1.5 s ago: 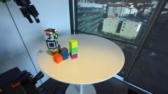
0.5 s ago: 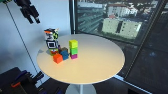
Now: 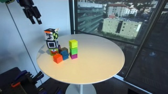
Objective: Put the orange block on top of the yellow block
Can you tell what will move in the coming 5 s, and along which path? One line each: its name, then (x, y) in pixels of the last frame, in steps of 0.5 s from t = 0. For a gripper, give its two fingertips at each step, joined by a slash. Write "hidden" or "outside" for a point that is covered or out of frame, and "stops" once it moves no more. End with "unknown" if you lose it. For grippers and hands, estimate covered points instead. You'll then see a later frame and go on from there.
gripper: (40, 24)/(34, 24) (43, 25)/(38, 25) (47, 32)/(41, 31) (50, 41)/(43, 38) (52, 45)/(45, 42) (52, 45)/(45, 42) (54, 48)/(48, 45) (58, 54)/(52, 50) (59, 58)/(54, 54) (60, 60)/(55, 55) (59, 61)/(56, 58)

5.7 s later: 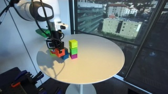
orange block: (60, 52) (63, 45) (66, 37) (68, 35) (70, 35) (72, 37) stops
gripper: (60, 54)/(57, 51) (64, 45)/(61, 43) (66, 38)/(63, 37) (68, 35)/(65, 34) (71, 36)/(68, 35) (73, 38)/(70, 36) (74, 38)/(71, 36) (74, 38)/(69, 35) (73, 34)/(67, 32) (70, 33)/(64, 30) (67, 37)/(60, 33)

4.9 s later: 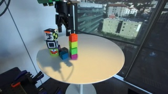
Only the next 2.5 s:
gripper: (68, 36)/(60, 33) (64, 35)/(57, 31) (62, 28)/(55, 25) (57, 26)/(50, 24) (50, 24)/(43, 22) (46, 22)/(40, 20)

